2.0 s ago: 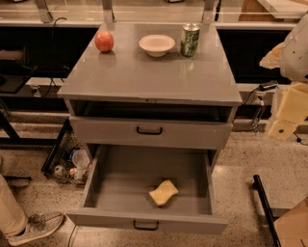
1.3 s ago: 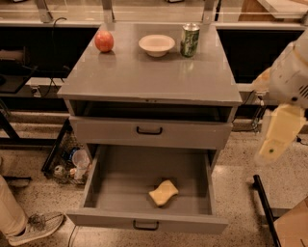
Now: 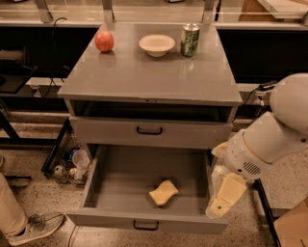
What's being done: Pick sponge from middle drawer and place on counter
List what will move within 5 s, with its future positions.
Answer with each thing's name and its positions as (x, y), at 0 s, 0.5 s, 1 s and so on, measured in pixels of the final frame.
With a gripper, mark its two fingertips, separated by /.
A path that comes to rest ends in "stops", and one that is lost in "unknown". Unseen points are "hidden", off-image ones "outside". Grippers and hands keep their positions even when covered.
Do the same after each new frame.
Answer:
white robot gripper with yellow fingers: (210, 215)/(212, 152) (208, 209)/(218, 158) (203, 206)/(216, 161) (196, 204)/(211, 162) (188, 201)/(204, 162) (179, 198)/(196, 162) (171, 197)/(187, 163) (165, 200)/(180, 165) (160, 202)/(174, 167) (158, 205)/(172, 171) (159, 205)/(170, 176)

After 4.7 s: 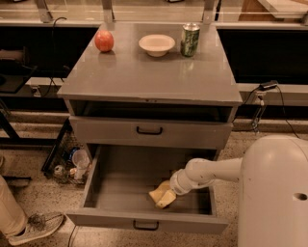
yellow sponge: (164, 192) (164, 192) (166, 194) (165, 193) (169, 192) (175, 191) (178, 188) (196, 163) (206, 141) (212, 121) (210, 109)
white robot gripper with yellow fingers: (158, 206)/(171, 172) (159, 204)/(170, 178) (163, 205)/(172, 182) (164, 205)/(172, 179) (169, 206)/(176, 178) (175, 205)/(182, 176) (178, 202)/(185, 173) (195, 178)/(203, 147) (205, 156)/(214, 123) (211, 137)/(219, 103) (209, 125)/(218, 91)

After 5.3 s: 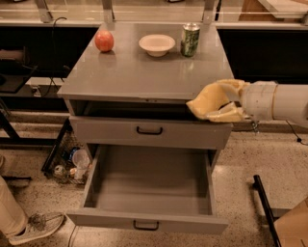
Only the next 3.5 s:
yellow sponge: (209, 101) (207, 75) (205, 60) (200, 57) (194, 57) (194, 58) (192, 68) (192, 68)
white robot gripper with yellow fingers: (207, 117)/(217, 83) (204, 89)/(217, 57) (201, 73)/(215, 45) (196, 69)/(210, 43) (191, 68)/(203, 45) (188, 70)/(203, 44) (188, 75)/(211, 39) (202, 74)/(226, 36)

